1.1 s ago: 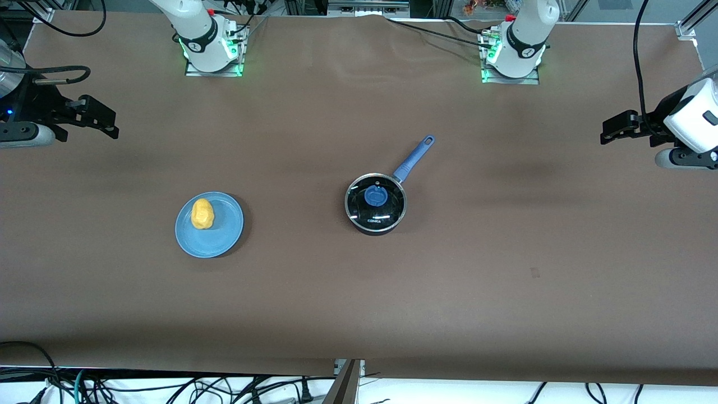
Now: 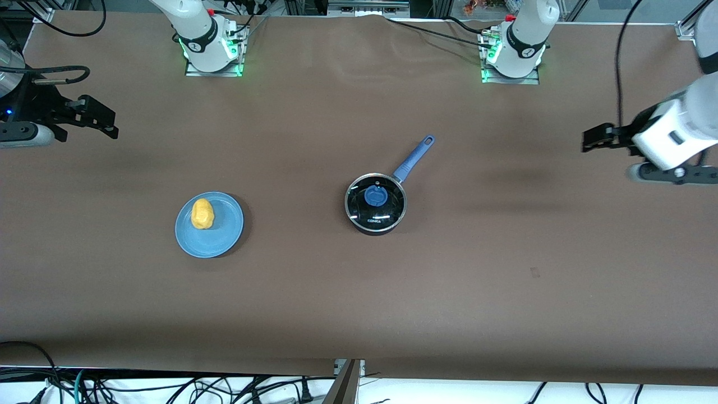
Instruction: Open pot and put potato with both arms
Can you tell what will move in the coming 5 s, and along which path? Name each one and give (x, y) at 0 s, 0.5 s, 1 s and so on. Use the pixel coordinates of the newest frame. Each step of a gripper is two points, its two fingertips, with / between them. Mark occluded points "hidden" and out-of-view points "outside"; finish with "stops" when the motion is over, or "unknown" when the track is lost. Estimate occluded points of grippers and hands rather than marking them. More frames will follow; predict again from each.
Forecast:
yellow potato: (202, 213) (202, 213) (202, 213) (202, 213) (202, 213) (202, 213) (203, 214) (204, 216) (200, 216) (203, 208) (266, 189)
glass pot lid with blue knob: (376, 202) (376, 202) (376, 202) (376, 202) (376, 202) (376, 202) (376, 202) (376, 202) (390, 207) (454, 221) (550, 227)
robot's left gripper: (584, 147)/(628, 150) (475, 169)/(514, 165) (407, 191)/(443, 186) (373, 197)/(406, 196) (365, 194)/(397, 193) (360, 193)/(391, 193) (361, 195)/(387, 195) (362, 195)/(384, 195) (368, 198)/(390, 198) (443, 216)/(467, 217) (554, 219)/(577, 223)
robot's right gripper: (68, 137)/(114, 135) (67, 137)/(114, 135) (67, 137)/(114, 135) (68, 137)/(114, 135) (116, 174)/(155, 171) (154, 202)/(187, 200) (178, 206)/(208, 203) (191, 213)/(219, 211) (196, 216)/(215, 214) (182, 208)/(204, 206) (264, 183)/(285, 186)

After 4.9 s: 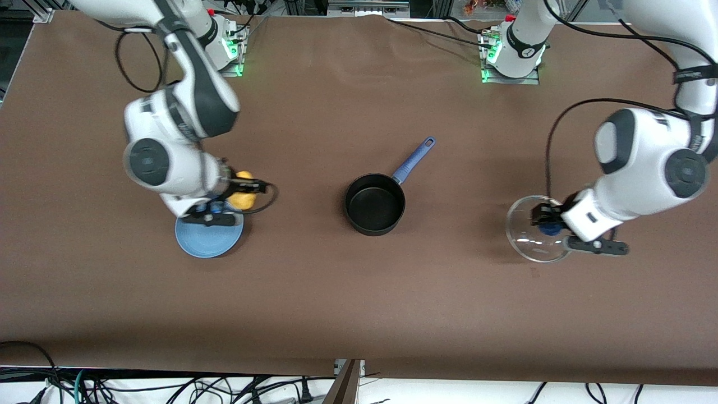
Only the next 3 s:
yellow potato: (242, 191) (348, 184) (360, 194) (374, 202) (389, 209) stops
glass pot lid with blue knob: (540, 229) (588, 220) (577, 228) stops
robot's left gripper: (535, 222)/(558, 225) (585, 214)/(606, 218) (571, 222)/(590, 225) (579, 219)/(608, 224) (610, 187)/(647, 193) (631, 149)/(676, 154) (612, 149)/(656, 153)
robot's right gripper: (236, 188)/(257, 190) (343, 174)/(362, 180) (353, 184)/(374, 191) (350, 187)/(379, 197) (243, 203)/(278, 212) (139, 165)/(177, 167) (102, 138)/(142, 138)

